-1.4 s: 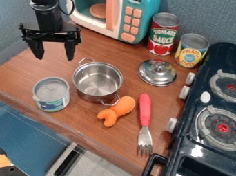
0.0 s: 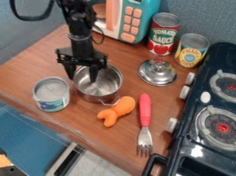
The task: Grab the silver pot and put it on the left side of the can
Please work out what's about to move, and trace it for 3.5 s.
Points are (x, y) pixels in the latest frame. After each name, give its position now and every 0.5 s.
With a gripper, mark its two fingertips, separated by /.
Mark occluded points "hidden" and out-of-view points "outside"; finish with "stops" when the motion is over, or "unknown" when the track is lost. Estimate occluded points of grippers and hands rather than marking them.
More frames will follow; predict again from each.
silver pot: (98, 82) (105, 79) (93, 71) (53, 45) (18, 49) (16, 67) (17, 71) (17, 71)
orange plush toy: (117, 111) (122, 109) stops
black robot gripper: (72, 79)/(93, 82) (78, 80)/(85, 81) (68, 71)/(73, 70) (32, 47)/(38, 46) outside outside (0, 77)/(0, 79) (0, 76)/(8, 79)

